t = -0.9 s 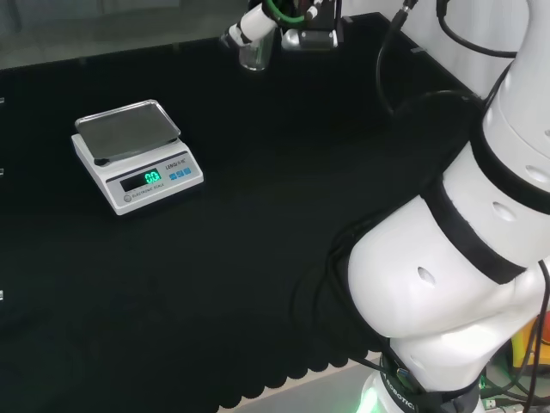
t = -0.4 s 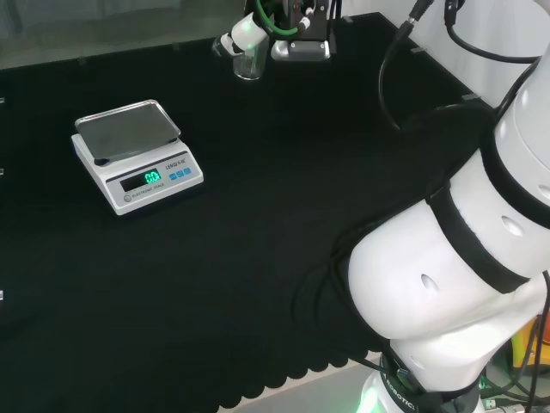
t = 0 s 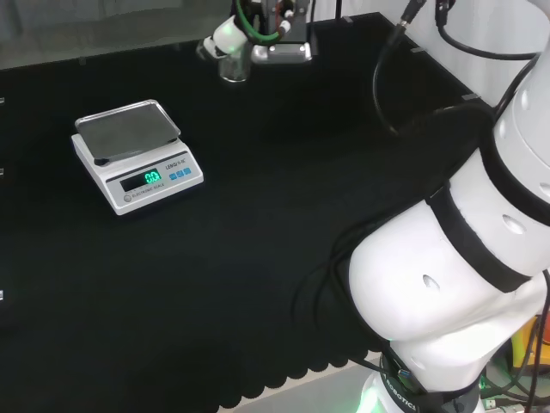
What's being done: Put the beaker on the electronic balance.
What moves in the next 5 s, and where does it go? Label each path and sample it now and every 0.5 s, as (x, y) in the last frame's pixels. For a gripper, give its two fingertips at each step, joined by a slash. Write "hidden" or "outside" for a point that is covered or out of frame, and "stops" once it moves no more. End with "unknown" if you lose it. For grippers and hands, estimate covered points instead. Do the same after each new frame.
clear glass beaker: (236, 54) (203, 73) (173, 72) (157, 81) (145, 92) (132, 103) (144, 117) (147, 119) (152, 119) stops
robot gripper: (204, 52)/(255, 48) (171, 73)/(219, 71) (143, 75)/(187, 71) (129, 85)/(171, 80) (118, 98)/(159, 90) (107, 110)/(147, 101) (119, 119)/(158, 113) (123, 120)/(161, 114) (129, 121)/(166, 115) (142, 89)/(190, 86) (155, 56)/(215, 56)

